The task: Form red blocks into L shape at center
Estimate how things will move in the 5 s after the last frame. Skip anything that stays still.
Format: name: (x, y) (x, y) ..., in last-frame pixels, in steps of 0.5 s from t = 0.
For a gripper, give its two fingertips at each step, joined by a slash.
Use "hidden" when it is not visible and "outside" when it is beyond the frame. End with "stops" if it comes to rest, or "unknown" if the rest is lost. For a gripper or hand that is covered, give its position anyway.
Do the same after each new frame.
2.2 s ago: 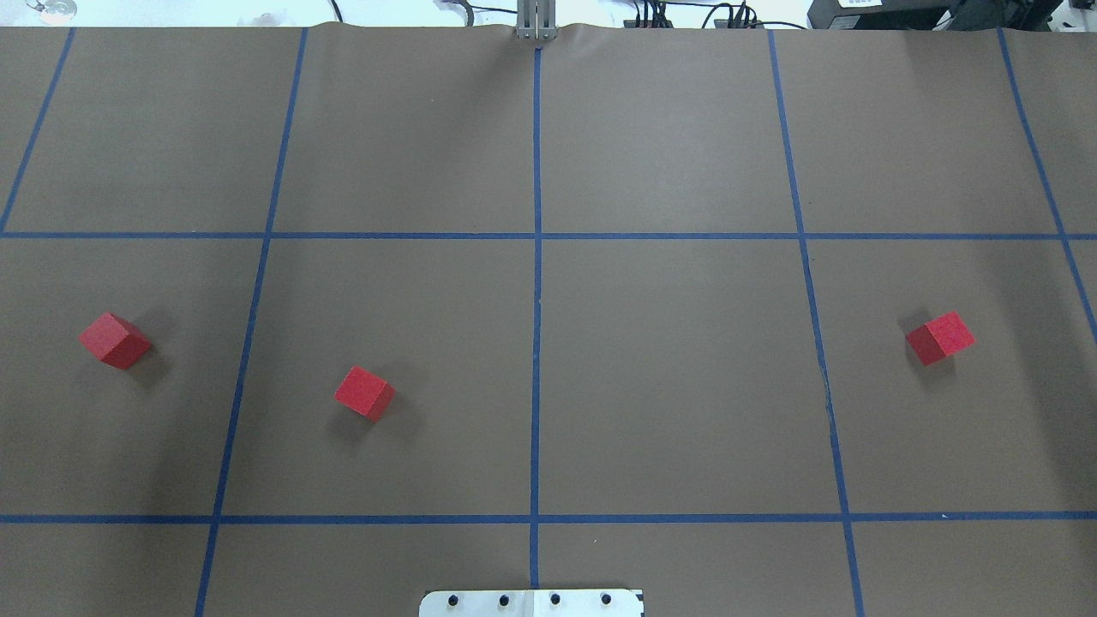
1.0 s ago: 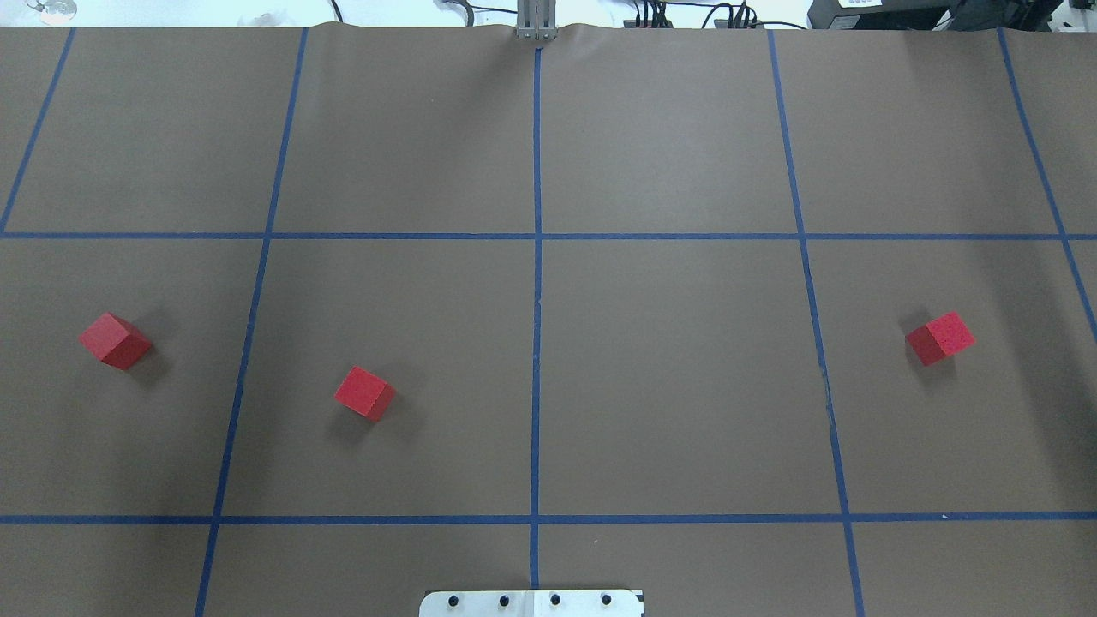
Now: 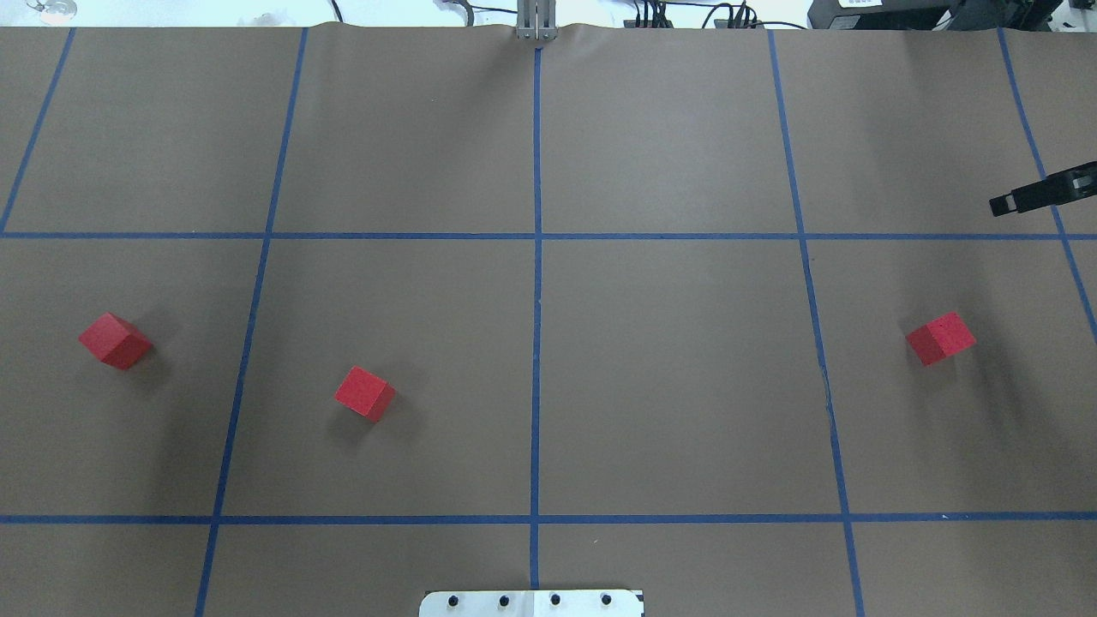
red block: (939, 338) (939, 338) (939, 338) (935, 338) (918, 329) (835, 278) (631, 287) (549, 321) (531, 343) stops
robot's right gripper: (998, 207)/(1048, 191) (940, 278)/(990, 261) (923, 319)/(977, 304) (916, 335)/(968, 321) (904, 331)/(935, 323) (777, 268)/(814, 263) (599, 278)/(638, 280) (522, 321)/(560, 324) (512, 343)/(549, 345) (513, 342)/(554, 344) (500, 321)/(565, 325)

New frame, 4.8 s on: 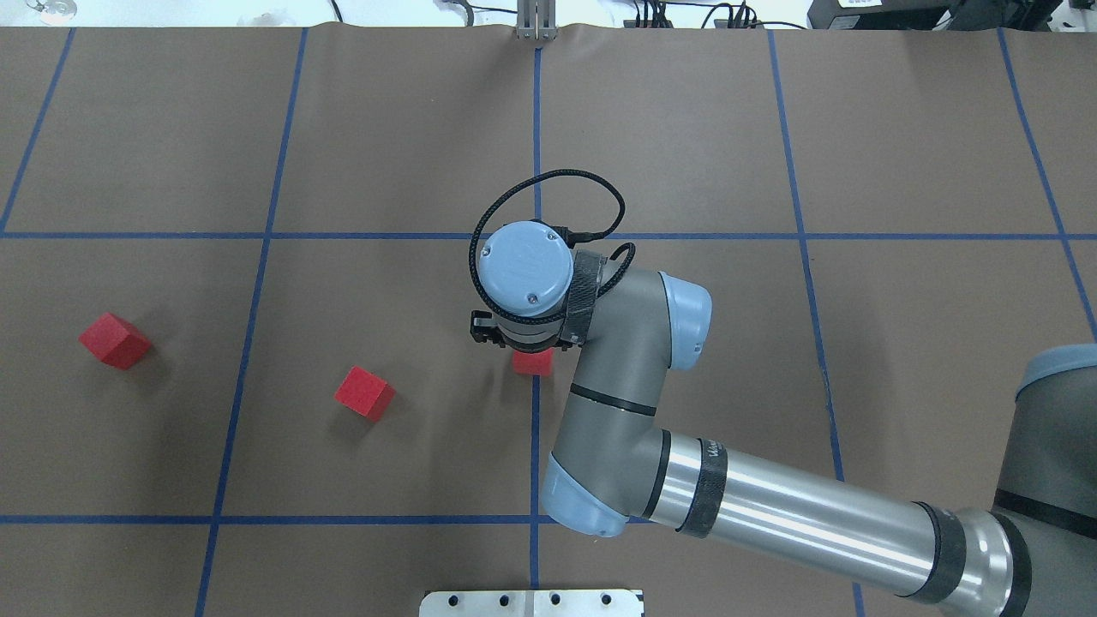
red block: (115, 339) (115, 339) (115, 339) (115, 339) (115, 340) (118, 341) (117, 340) (117, 339) (123, 330) (185, 277) (299, 233)
robot's left gripper: outside outside outside/(8, 199) (25, 256)/(71, 281) (64, 302)/(108, 332) (96, 327)/(136, 356) (99, 325)/(139, 357) (96, 329)/(136, 360) (111, 332)/(139, 353) (172, 274)/(201, 291) (292, 211)/(328, 222)
robot's right gripper: (502, 337)/(562, 340) (533, 246)/(600, 253) (731, 132)/(800, 132) (913, 117)/(981, 107) (956, 127)/(1023, 114) (958, 128)/(1026, 115) (957, 127)/(1025, 114) (957, 127)/(1025, 115) (958, 128)/(1026, 116) (969, 145)/(1037, 134) (981, 161)/(1048, 150)

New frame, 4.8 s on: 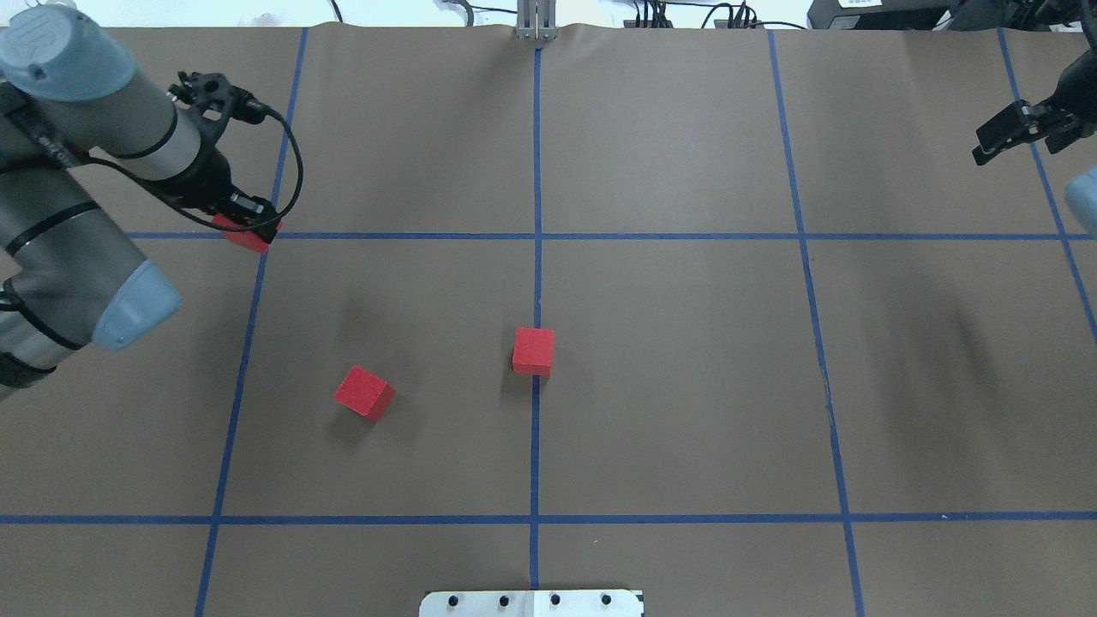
red block: (245, 228) (381, 241) (482, 259) (519, 280) (541, 292) (542, 305) (542, 310) stops
robot's left gripper: (240, 225)/(273, 239) (377, 226)/(415, 234) (479, 266)/(517, 272) (513, 280)/(551, 286) (528, 302)/(565, 307) (528, 312)/(564, 318) (527, 314)/(563, 318) (525, 317)/(561, 320) stops

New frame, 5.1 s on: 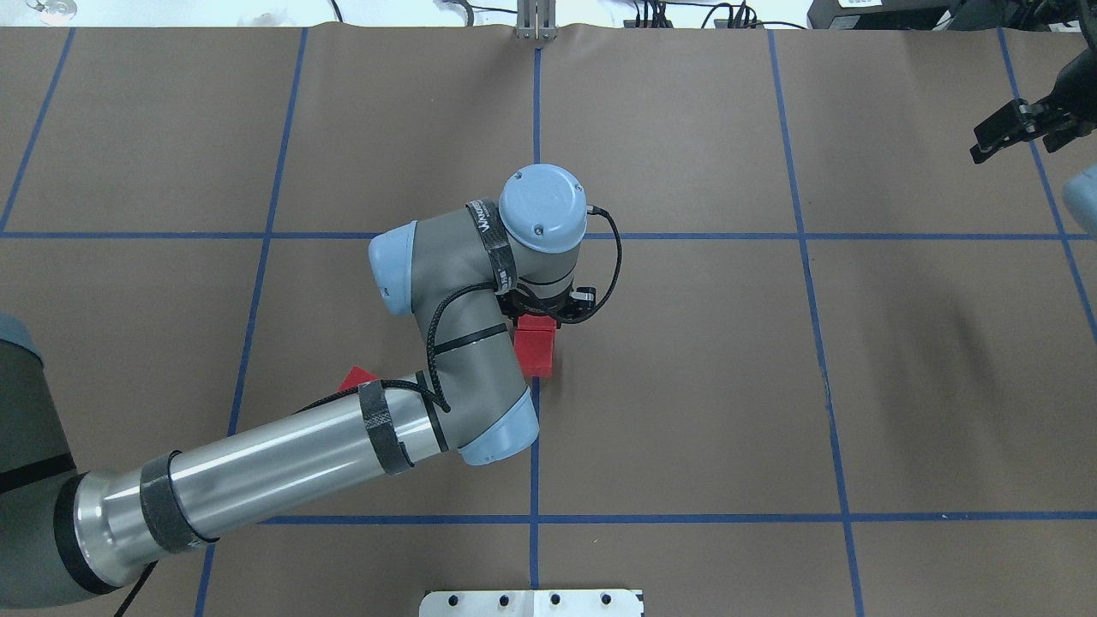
robot's left gripper: (520, 322)/(556, 324) (515, 327)/(551, 330) (516, 327)/(551, 330) (517, 328)/(553, 331) (517, 328)/(553, 331) (513, 327)/(558, 331) (511, 323)/(568, 328) (489, 289)/(556, 297) (348, 310)/(410, 336) (333, 326)/(392, 359) (340, 342)/(397, 377)

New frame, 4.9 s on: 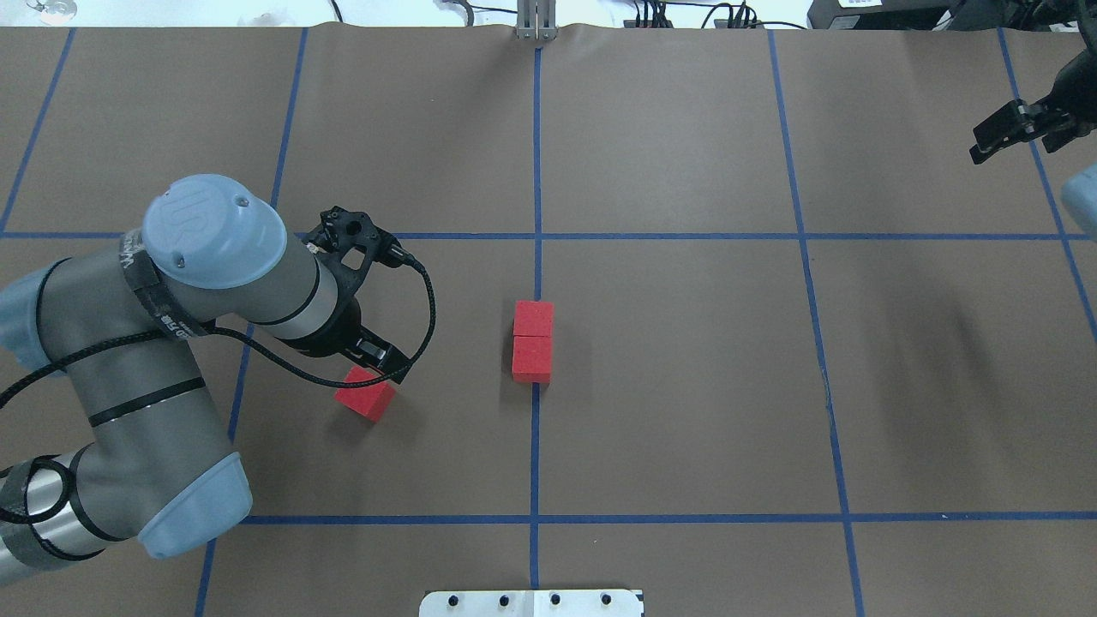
red block: (363, 392) (363, 392) (363, 392) (363, 392) (363, 392) (363, 392) (363, 394) (366, 396) (374, 402) (376, 390) (354, 338)
robot's left gripper: (339, 337)/(397, 372) (345, 365)/(400, 401) (339, 348)/(393, 382) (340, 345)/(393, 379) (342, 360)/(396, 391) (346, 374)/(401, 405) (338, 379)/(391, 409) (337, 384)/(385, 411) (347, 402)/(383, 422) (356, 407)/(387, 424) (333, 336)/(357, 362)

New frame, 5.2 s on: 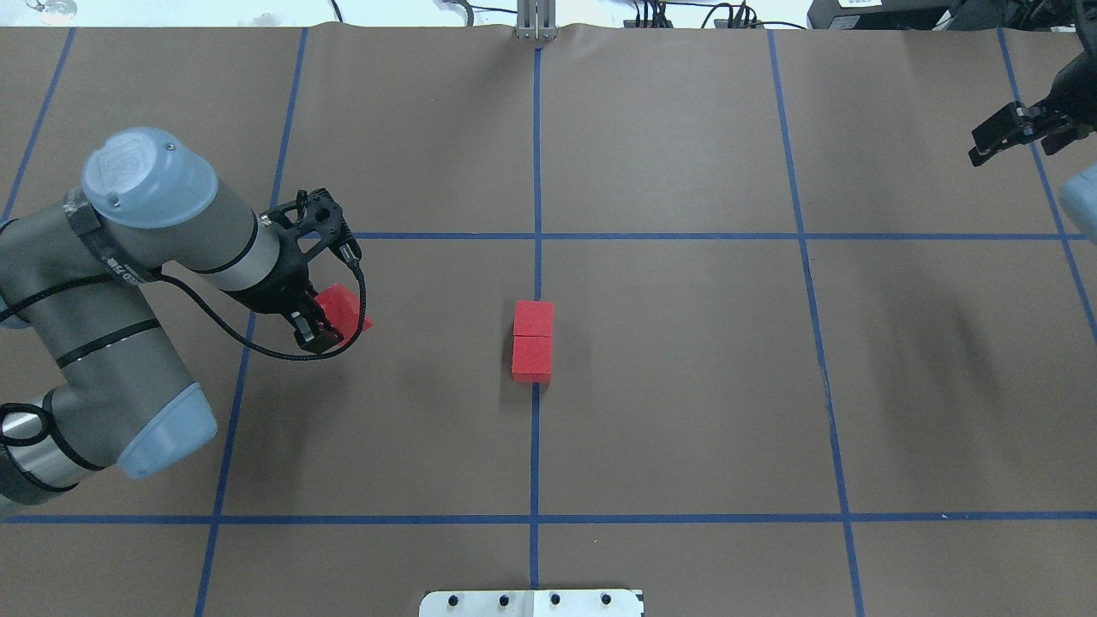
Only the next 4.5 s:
red block: (341, 312) (335, 306) (347, 288) (406, 291) (456, 303) (479, 308) (487, 316) (489, 321) stops
robot's left gripper: (324, 311)/(340, 342) (322, 292)/(332, 326) (343, 268)/(344, 306) (399, 272)/(399, 308) (454, 292)/(453, 327) (472, 291)/(471, 327) (476, 302)/(475, 337) (478, 306)/(476, 341) stops

